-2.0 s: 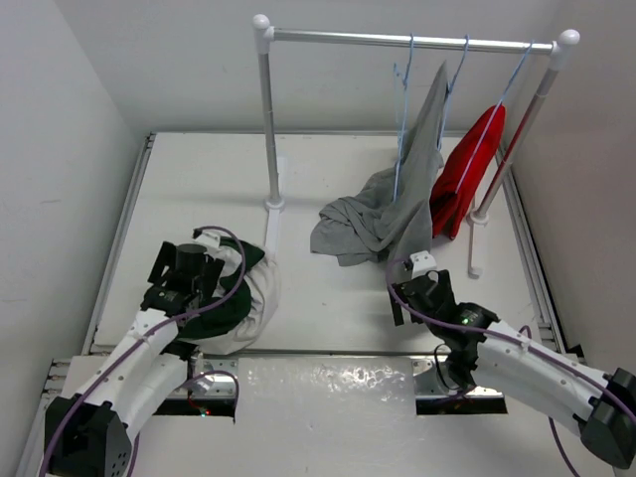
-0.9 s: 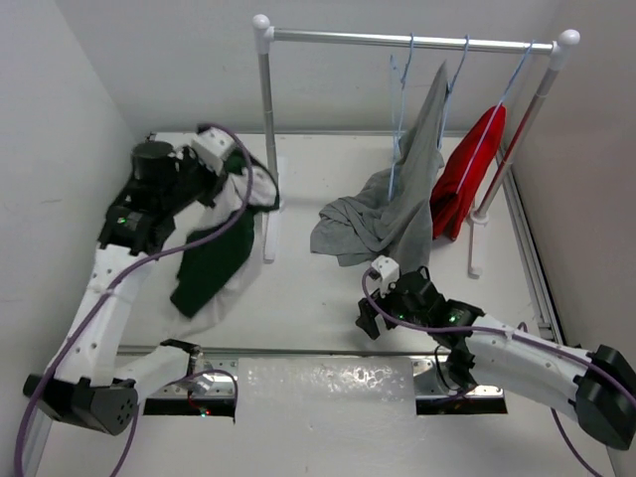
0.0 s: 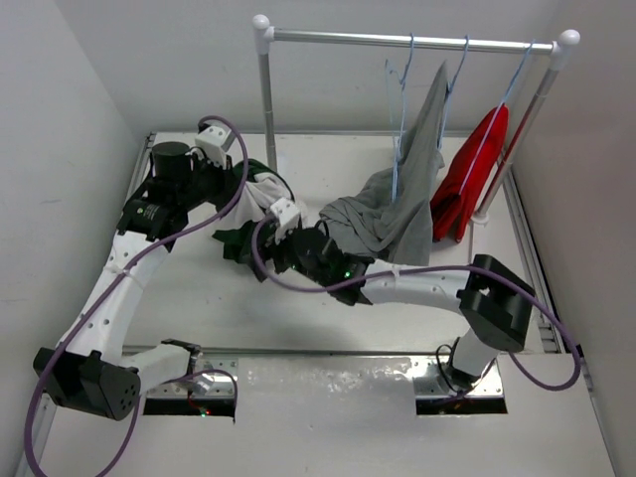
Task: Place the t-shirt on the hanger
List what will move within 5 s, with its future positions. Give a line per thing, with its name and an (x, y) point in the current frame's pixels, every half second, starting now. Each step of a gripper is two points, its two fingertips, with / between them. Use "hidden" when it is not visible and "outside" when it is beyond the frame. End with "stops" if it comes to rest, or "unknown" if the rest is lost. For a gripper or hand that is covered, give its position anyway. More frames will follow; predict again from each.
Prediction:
green and white t-shirt: (250, 214) (256, 234) (266, 265) (281, 286) (286, 288) (291, 273) (307, 228) (308, 264) (306, 266) (306, 266) (308, 258)
robot's left gripper: (241, 181)/(243, 182) (238, 192)/(239, 193) (191, 245)/(193, 247) (212, 243)/(223, 257) (283, 245)/(293, 263) (285, 256)/(286, 257) (241, 151)/(243, 153) (226, 273)/(229, 280) (233, 258)/(241, 268) (232, 267)/(237, 271) (232, 239)/(234, 240)
robot's right gripper: (246, 257)/(272, 235) (271, 241)/(271, 241) (328, 240)/(328, 239) (353, 344)/(356, 318) (336, 307)/(353, 283) (344, 295)/(344, 295) (344, 201)/(346, 200) (337, 332)/(342, 306) (303, 290)/(311, 280) (285, 287)/(296, 279) (295, 273)/(295, 272)

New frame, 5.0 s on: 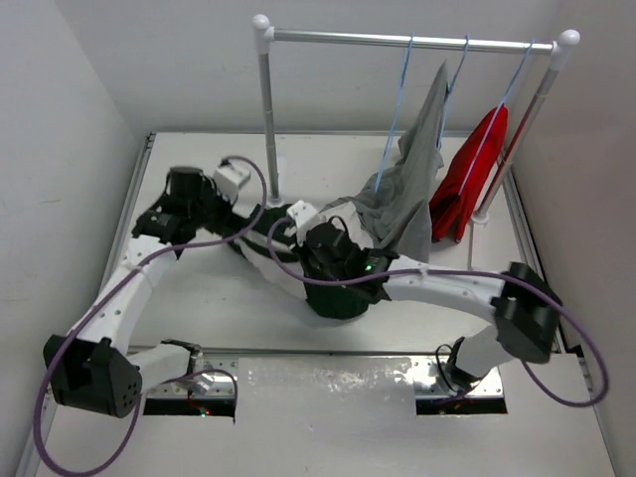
light blue wire hanger: (396, 113) (396, 117) (397, 117) (397, 117) (402, 114) (389, 98) (375, 103) (349, 178) (337, 226) (325, 232) (311, 232)
robot's left gripper: (228, 214)/(230, 215) (239, 226)/(240, 227) (243, 252)/(244, 253) (242, 249)/(244, 250) (243, 250)/(244, 251) (243, 250)/(244, 251) (240, 247)/(242, 248) (240, 213)/(241, 213) (239, 208)/(240, 209) (240, 201)/(241, 202) (234, 212)/(235, 212)
robot's right gripper: (297, 251)/(297, 250) (306, 259)/(325, 238) (289, 220)/(313, 188) (373, 109)/(413, 93) (400, 125)/(410, 122) (407, 113)/(408, 113) (406, 129)/(407, 129) (369, 195)/(370, 194) (375, 230)/(376, 230) (343, 246)/(344, 245) (336, 238)/(337, 238)

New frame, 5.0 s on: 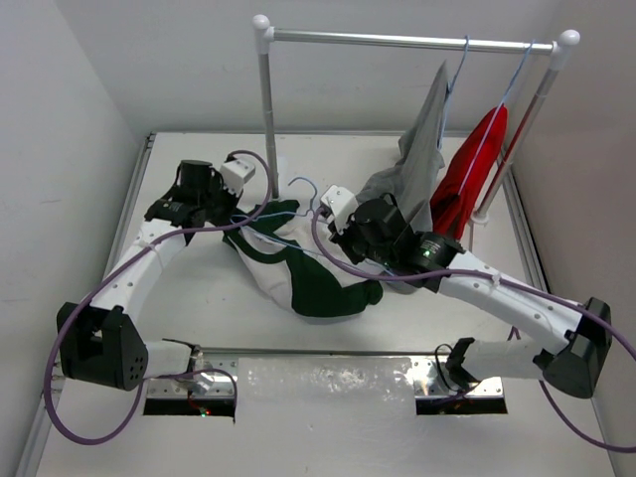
green and white t-shirt: (304, 258) (304, 258) (304, 258) (293, 257) (294, 254) (290, 254) (283, 260) stops
light blue wire hanger: (311, 232) (304, 232) (292, 238) (297, 232) (307, 225) (295, 230) (288, 250) (284, 250) (277, 246) (255, 213) (255, 211)
robot's left gripper: (234, 212)/(235, 212) (234, 215)/(235, 216) (250, 221)/(252, 222) (272, 212)/(273, 213) (279, 207)/(280, 208) (279, 216)/(280, 217) (251, 213)/(270, 242) (242, 215)/(254, 249) (256, 239)/(257, 240) (238, 226)/(240, 227) (238, 225)/(239, 226)
robot's right gripper: (336, 238)/(337, 238) (335, 236)/(335, 235) (321, 235)/(321, 235) (327, 226)/(328, 226) (328, 223)/(329, 223) (306, 225)/(307, 225) (302, 244)/(303, 244) (301, 245)/(301, 245) (297, 234)/(297, 234) (291, 204)/(324, 184) (276, 242)/(288, 238)

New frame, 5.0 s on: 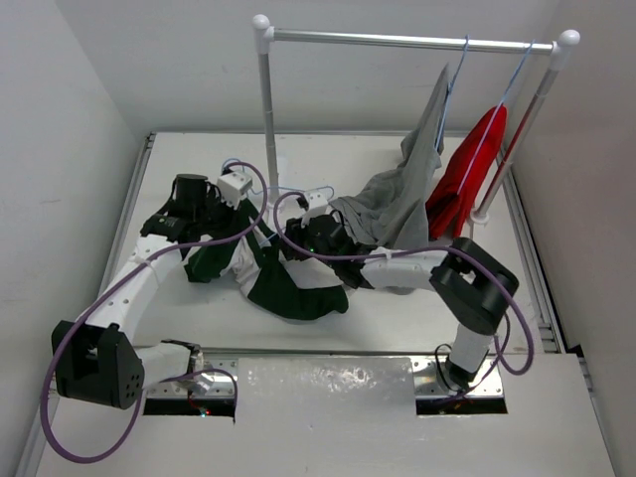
green and white t-shirt: (279, 260) (279, 260) (279, 260) (272, 258) (270, 254) (269, 254) (270, 256) (273, 261) (274, 260) (280, 252) (308, 250)
light blue wire hanger: (255, 211) (254, 210) (254, 210) (245, 218) (237, 224) (247, 225) (257, 225) (269, 234) (274, 231) (290, 220) (317, 218)
robot's left gripper: (238, 225)/(239, 226) (238, 225)/(239, 226) (238, 224)/(240, 225) (214, 235)/(215, 236) (208, 233)/(209, 235) (210, 226)/(211, 228) (233, 231)/(234, 233) (246, 239)/(247, 241) (241, 232)/(242, 234) (220, 202)/(227, 216) (201, 189)/(218, 217)
robot's right gripper: (278, 241)/(290, 237) (266, 241)/(276, 239) (274, 256)/(274, 256) (326, 221)/(326, 221) (325, 207)/(326, 206) (315, 198)/(315, 197) (286, 224)/(294, 213) (282, 226)/(293, 202) (273, 231)/(273, 230) (306, 212)/(306, 211) (334, 211)/(334, 210)

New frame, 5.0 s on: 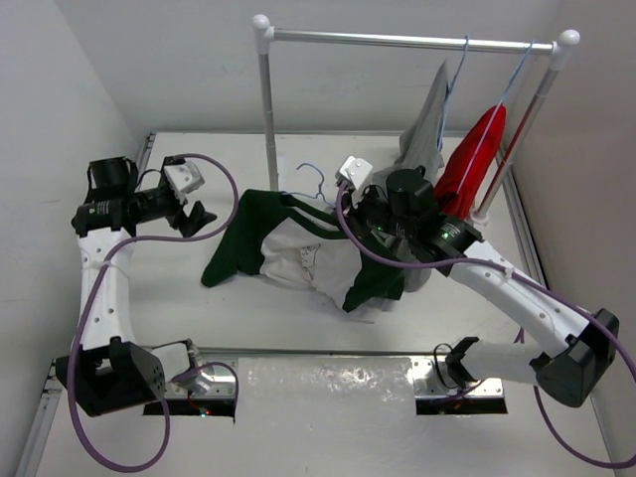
green and white t-shirt: (308, 250) (315, 248) (372, 225) (392, 219) (377, 205) (367, 194) (367, 188) (369, 193) stops
light blue wire hanger: (316, 219) (329, 212) (395, 180) (399, 143) (390, 129) (389, 121) (394, 110) (396, 114) stops
robot's left gripper: (201, 187)/(217, 215) (207, 203)/(230, 223) (191, 198)/(220, 213) (189, 193)/(218, 208) (198, 196)/(225, 213) (266, 190)/(284, 220) (261, 197)/(280, 225) (257, 204)/(277, 231) (255, 205)/(275, 232) (248, 210)/(269, 236) (241, 209)/(264, 234)
robot's right gripper: (333, 211)/(334, 210) (346, 208)/(346, 208) (408, 178)/(408, 177) (405, 137)/(406, 137) (364, 132)/(365, 132) (378, 116)/(378, 116) (403, 87)/(404, 88) (392, 103)/(414, 105) (369, 165)/(414, 157) (380, 218)/(391, 215) (371, 240)/(409, 232)

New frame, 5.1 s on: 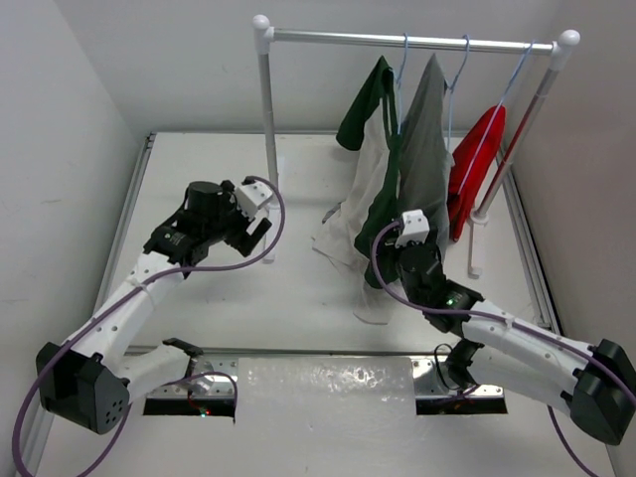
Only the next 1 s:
robot's left gripper: (237, 210)/(260, 234) (187, 233)/(221, 246) (181, 226)/(217, 237)
robot's right gripper: (373, 244)/(410, 237) (396, 294)/(431, 291) (403, 276)/(438, 281)

